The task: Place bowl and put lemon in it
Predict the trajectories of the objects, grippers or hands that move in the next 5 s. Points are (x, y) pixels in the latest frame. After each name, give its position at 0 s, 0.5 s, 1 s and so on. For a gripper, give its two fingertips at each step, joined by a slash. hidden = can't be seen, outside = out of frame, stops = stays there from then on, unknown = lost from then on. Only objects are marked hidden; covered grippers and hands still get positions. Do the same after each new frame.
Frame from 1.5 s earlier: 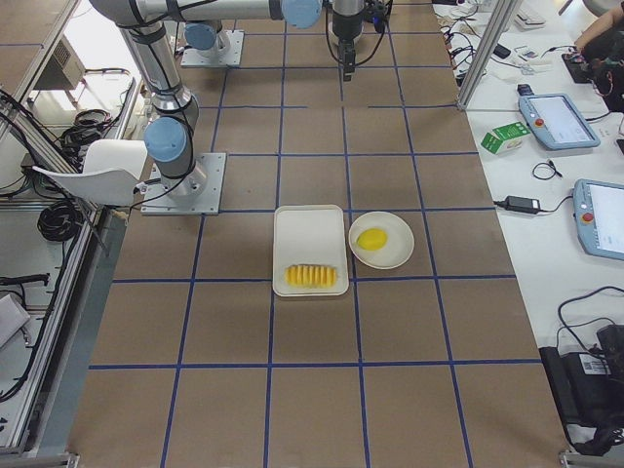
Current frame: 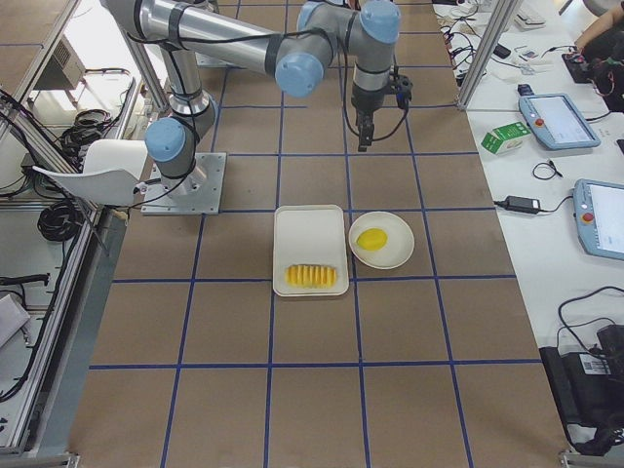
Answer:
yellow lemon: (371, 239) (371, 239) (371, 239) (371, 239) (356, 202) (342, 166) (341, 136) (340, 107) (338, 80) stops
white bowl: hidden (345, 31) (345, 31) (345, 31) (345, 31) (345, 33) (349, 48) (353, 64) (356, 79) (348, 92) (347, 92)
left black gripper (near arm): (362, 151)/(363, 144) (383, 221)/(384, 212) (380, 247)/(381, 235) (372, 250)/(373, 237) (355, 214)/(357, 202) (339, 179)/(342, 167) (337, 148)/(340, 138) (335, 118)/(339, 109) (334, 91)/(337, 82) stops
right black gripper (far arm): outside outside outside (345, 20)/(345, 15) (345, 24)/(345, 19) (345, 29)/(345, 25) (348, 43)/(348, 39) (352, 57)/(352, 54) (354, 71)/(354, 68) (347, 84)/(347, 81) outside

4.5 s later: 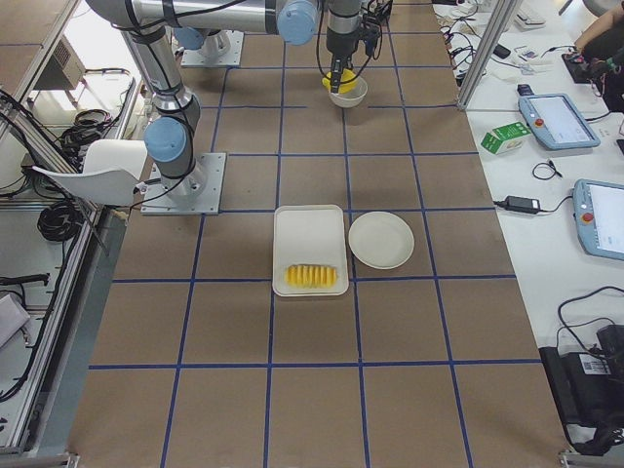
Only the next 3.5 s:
yellow lemon: (339, 80) (342, 81) (345, 81) (348, 82) (347, 89) (345, 95) stops
left black gripper (near arm): (334, 92)/(338, 83) (338, 92)/(342, 83) (342, 92)/(345, 83) (345, 92)/(348, 83) (344, 97)/(347, 88) (342, 100)/(345, 92) (339, 80)/(341, 73) (337, 69)/(338, 62)

